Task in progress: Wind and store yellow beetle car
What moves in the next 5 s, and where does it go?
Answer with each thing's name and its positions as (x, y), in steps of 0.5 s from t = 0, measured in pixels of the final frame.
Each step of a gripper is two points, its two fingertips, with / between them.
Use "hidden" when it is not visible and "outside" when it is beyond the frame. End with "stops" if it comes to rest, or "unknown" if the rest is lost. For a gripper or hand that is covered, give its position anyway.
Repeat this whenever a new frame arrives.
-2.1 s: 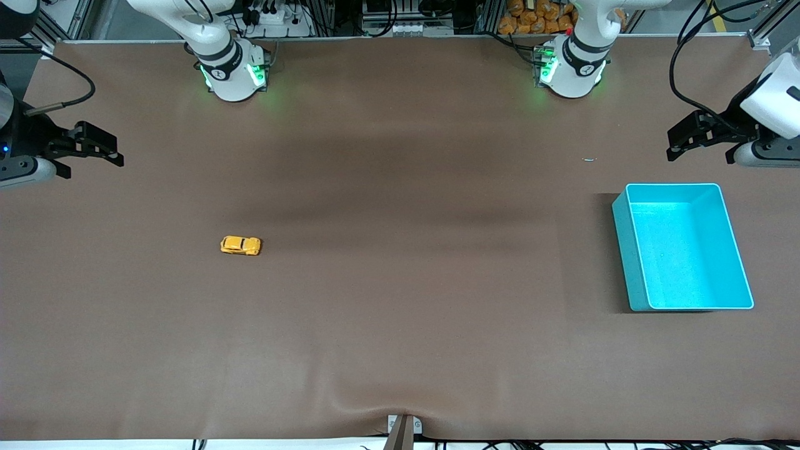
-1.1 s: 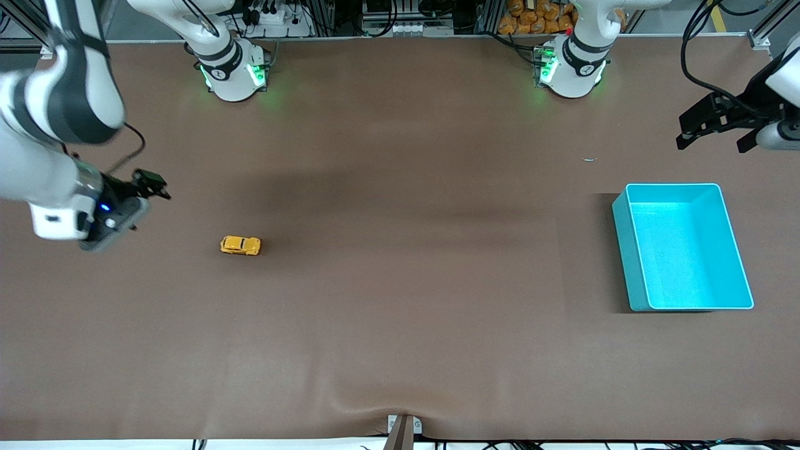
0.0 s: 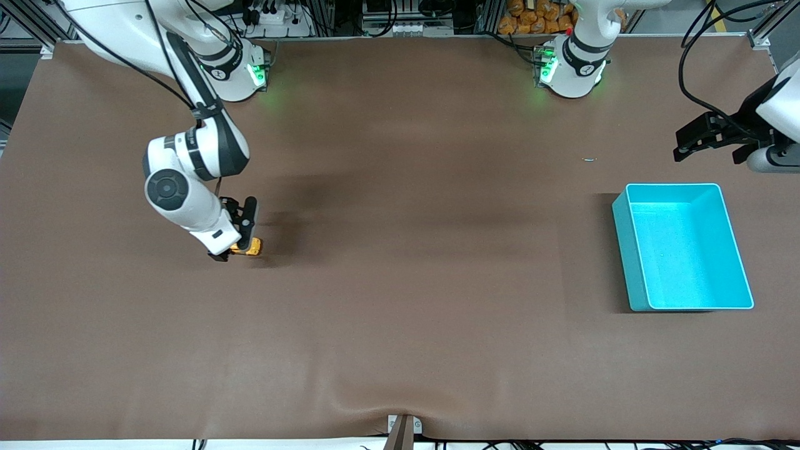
yellow beetle toy car: (241, 246) (241, 246) (241, 246) (239, 246) (236, 246) (225, 247) (212, 249) (198, 249) (194, 250) (241, 252) (351, 248)
robot's left gripper: (677, 157)/(731, 159) (684, 150)/(739, 152) (683, 149)/(739, 151) (687, 149)/(743, 151) (688, 149)/(743, 151) (688, 149)/(744, 151) (703, 151)/(759, 151) (689, 145)/(745, 146) stops
robot's right gripper: (230, 252)/(237, 220) (232, 257)/(239, 227) (236, 257)/(241, 235) (238, 253)/(240, 239) (234, 253)/(236, 239) (223, 254)/(225, 240) (210, 255)/(213, 240) (195, 256)/(198, 242) (182, 257)/(186, 242) (157, 270)/(166, 240) (152, 271)/(162, 240)

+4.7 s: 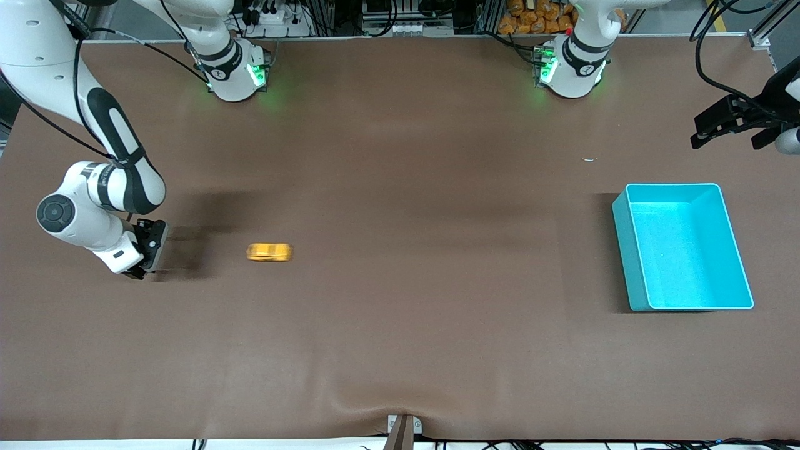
yellow beetle toy car: (269, 252) (392, 246) (515, 240) (597, 236) stops
robot's left gripper: (695, 144)/(751, 144) (695, 144)/(750, 144) (695, 144)/(750, 144) (694, 144)/(750, 144) (687, 147)/(740, 147) (670, 179)/(715, 172) (643, 208)/(682, 198) (611, 215)/(641, 195) (594, 218)/(614, 190) (602, 233)/(606, 200) (609, 239)/(604, 206)
robot's right gripper: (151, 271)/(160, 240) (152, 271)/(162, 240) (150, 273)/(161, 242) (145, 275)/(158, 244) (128, 282)/(144, 248) (90, 276)/(120, 241) (43, 226)/(85, 195) (19, 199)/(68, 183) (26, 183)/(79, 175) (42, 173)/(95, 166) (51, 172)/(104, 165)

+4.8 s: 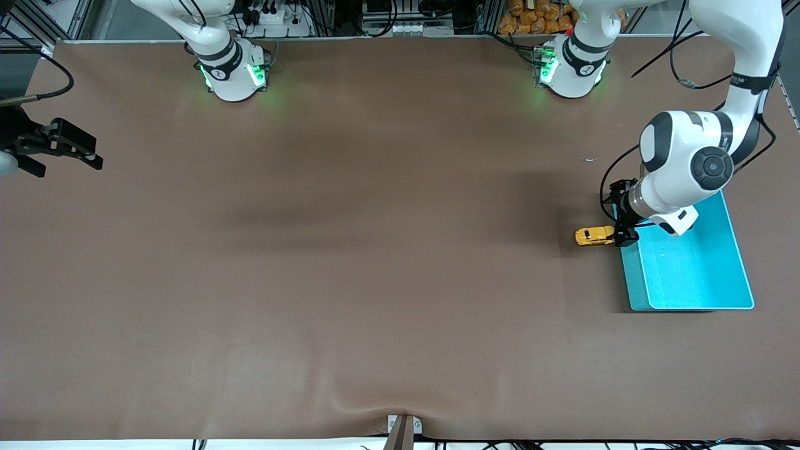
yellow beetle toy car: (595, 236) (595, 236) (595, 236) (595, 237) (604, 253) (613, 269) (640, 259) (666, 249) (678, 248) (688, 245) (694, 246)
robot's left gripper: (609, 237)/(606, 204) (607, 245)/(601, 213) (603, 251)/(597, 219) (596, 249)/(588, 226) (602, 254)/(594, 240) (617, 277)/(607, 261) (643, 269)/(634, 253) (670, 257)/(666, 240) (675, 254)/(680, 237) (676, 248)/(690, 236) (689, 241)/(706, 234)
robot's right gripper: (47, 172)/(100, 165) (57, 163)/(109, 156) (53, 159)/(104, 152) (44, 154)/(97, 148) (35, 148)/(88, 143) stops

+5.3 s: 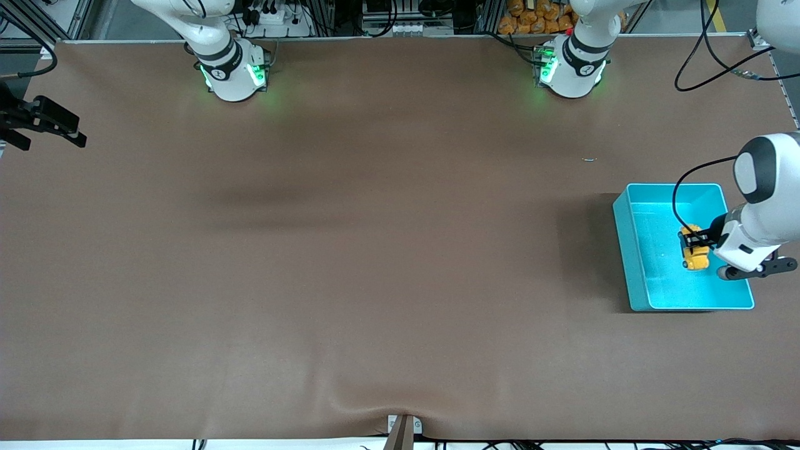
yellow beetle toy car: (694, 248) (676, 256) (672, 257) (666, 257) stops
robot's left gripper: (685, 245)/(704, 241) (668, 252)/(685, 251) (665, 254)/(681, 253) (658, 253)/(674, 252) (650, 254)/(680, 251) (670, 253)/(707, 249) (676, 244)/(719, 242) (668, 208)/(717, 208) (667, 165)/(720, 167) stops

